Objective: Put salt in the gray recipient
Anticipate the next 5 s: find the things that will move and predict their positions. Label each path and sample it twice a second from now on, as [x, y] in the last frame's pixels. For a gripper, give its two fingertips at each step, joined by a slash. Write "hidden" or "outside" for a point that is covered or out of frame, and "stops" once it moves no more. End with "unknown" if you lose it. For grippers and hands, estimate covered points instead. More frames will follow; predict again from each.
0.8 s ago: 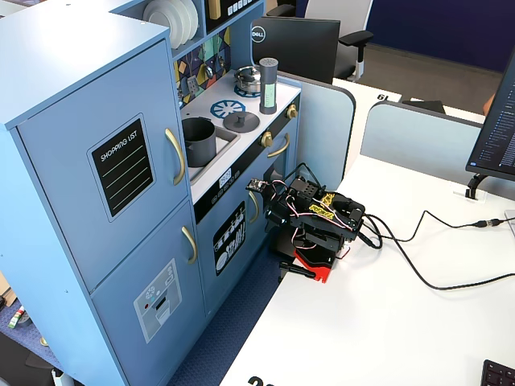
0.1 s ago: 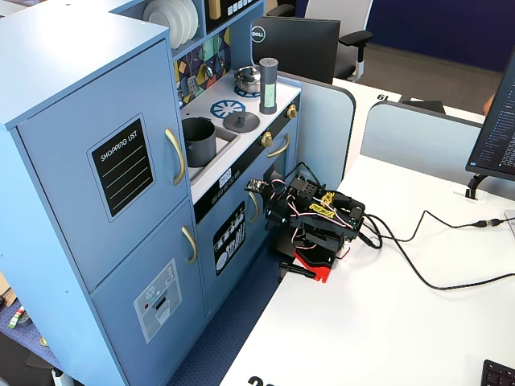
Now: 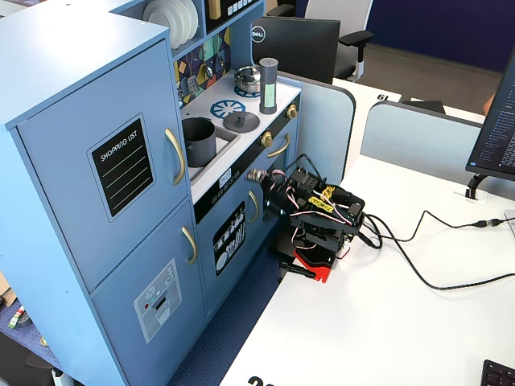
gray salt shaker: [268, 86] [268, 86] [268, 86] [268, 86] [268, 86] [264, 85] [255, 84] [232, 88] [209, 92] [194, 101] [189, 110]
black robot gripper: [263, 221]/[266, 220] [274, 142]/[282, 145] [264, 105]/[284, 109] [257, 99]/[280, 99] [251, 93]/[275, 90] [249, 87]/[270, 84] [243, 84]/[260, 80] [220, 92]/[234, 80] [196, 99]/[208, 80] [181, 108]/[190, 86] [178, 116]/[183, 96]

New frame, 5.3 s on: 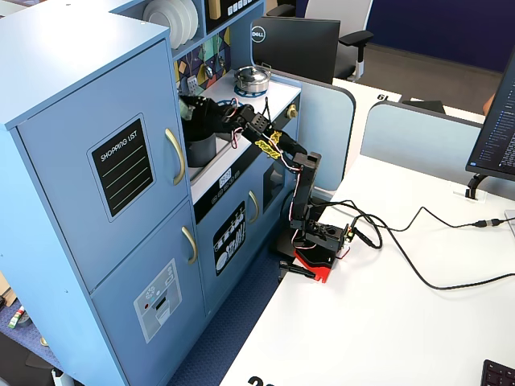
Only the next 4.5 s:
gray salt shaker: [185, 111] [183, 111] [182, 114] [196, 95] [256, 66] [271, 70] [268, 78] [264, 83] stops
black robot gripper: [176, 118]/[179, 96] [176, 120]/[177, 95] [176, 122]/[177, 98] [192, 105]/[184, 85] [246, 69]/[257, 63] [261, 69]/[278, 66] [257, 77]/[274, 74] [252, 97]/[269, 95] [251, 135]/[264, 134] [250, 174]/[260, 174]

